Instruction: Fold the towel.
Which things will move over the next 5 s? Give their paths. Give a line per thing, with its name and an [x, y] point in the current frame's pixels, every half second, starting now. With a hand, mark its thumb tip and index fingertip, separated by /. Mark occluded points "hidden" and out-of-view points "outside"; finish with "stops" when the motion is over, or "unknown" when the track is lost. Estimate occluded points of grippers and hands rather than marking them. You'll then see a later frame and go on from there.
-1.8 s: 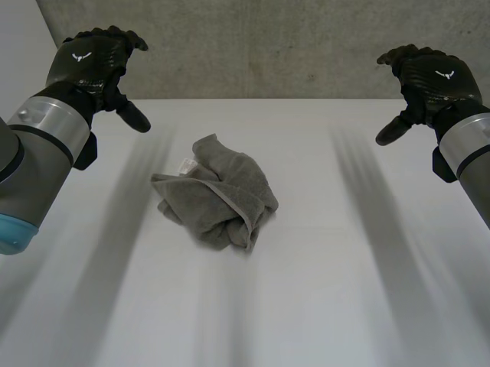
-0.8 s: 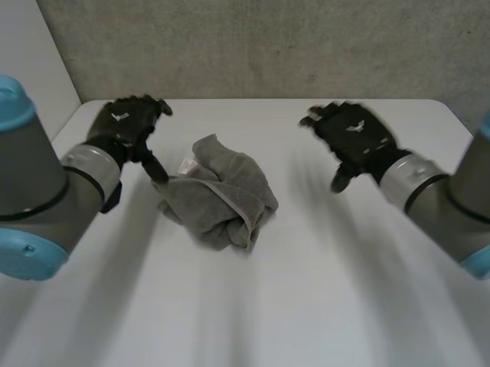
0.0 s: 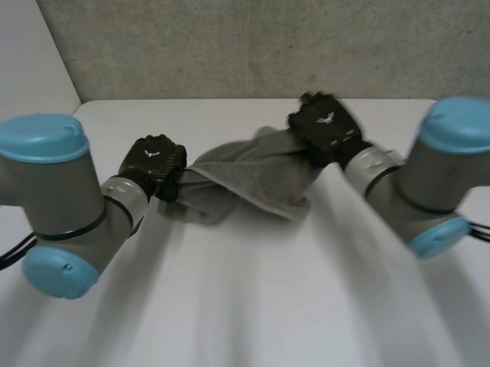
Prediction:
gray towel: [245, 176] [283, 213] [286, 209] [276, 205] [258, 206] [245, 214] [243, 214] [242, 226] [263, 95] [256, 143] [244, 226]
left hand: [173, 193]/[181, 173] [192, 226]/[202, 205] [191, 191]/[201, 168] [183, 180]/[194, 156] [175, 186]/[186, 161] [173, 191]/[184, 165] [178, 199]/[189, 173] [171, 209]/[182, 183] [159, 68]/[165, 44] [171, 134]/[182, 87] [186, 232]/[203, 161]
right hand: [310, 157]/[292, 130] [351, 206]/[327, 148] [364, 255]/[332, 190] [362, 236]/[337, 192] [355, 186]/[339, 166] [353, 176]/[335, 146] [347, 227]/[315, 171] [337, 227]/[313, 198] [376, 48]/[364, 40] [369, 110]/[345, 75] [352, 215]/[317, 151]

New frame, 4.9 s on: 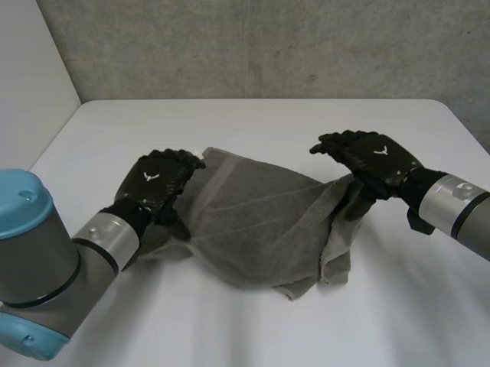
gray towel: [245, 226] [242, 227] [245, 229] [233, 242] [250, 267] [258, 271] [250, 264] [241, 255] [232, 246] [232, 252] [229, 258]
left hand: [186, 236]/[203, 165] [188, 213]/[205, 142] [189, 210]/[206, 138] [188, 213]/[204, 142] [203, 226]/[229, 163] [230, 237]/[260, 193] [215, 227]/[241, 190] [189, 212]/[209, 180] [162, 198]/[178, 169] [164, 212]/[180, 185] [168, 225]/[184, 200]
right hand: [351, 216]/[312, 151] [356, 208]/[338, 152] [349, 208]/[335, 171] [298, 270]/[278, 252] [320, 303]/[267, 242] [358, 306]/[297, 236] [352, 283]/[301, 228] [336, 255]/[298, 216] [320, 227]/[294, 204] [309, 254]/[281, 222] [297, 295]/[266, 245]

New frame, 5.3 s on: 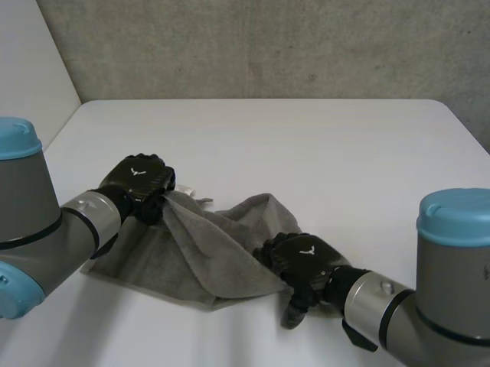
gray towel: [217, 254] [211, 251] [222, 229] [227, 221] [233, 213] [236, 207] [231, 207] [229, 208] [223, 212] [217, 212] [214, 207]
left hand: [156, 216]/[170, 190] [149, 214]/[164, 188] [154, 189]/[167, 164] [152, 208]/[167, 173] [151, 227]/[167, 183] [152, 236]/[171, 184] [160, 217]/[180, 177] [152, 223]/[169, 202] [132, 230]/[149, 209] [113, 223]/[128, 202] [97, 207]/[109, 187]
right hand: [288, 323]/[256, 255] [289, 264]/[272, 232] [308, 183]/[289, 161] [318, 196]/[299, 172] [327, 208]/[309, 183] [336, 218]/[318, 195] [339, 223]/[321, 202] [339, 229]/[322, 209] [341, 238]/[323, 218] [347, 236]/[331, 217] [354, 218]/[338, 201]

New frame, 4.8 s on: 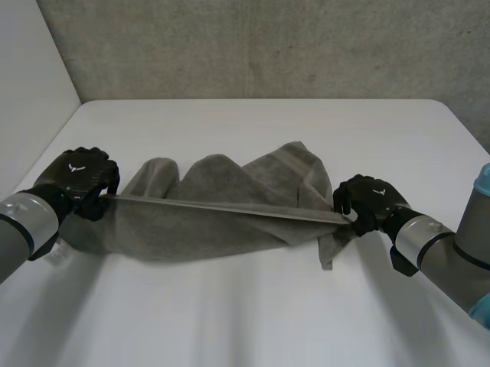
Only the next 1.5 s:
gray towel: [214, 210] [214, 203] [226, 214] [222, 65]
left hand: [100, 212]/[113, 193] [93, 199]/[104, 179] [100, 218]/[112, 200] [67, 11]/[77, 0]
right hand: [354, 229]/[338, 211] [353, 202]/[338, 186] [367, 219]/[347, 203] [385, 6]/[375, 0]

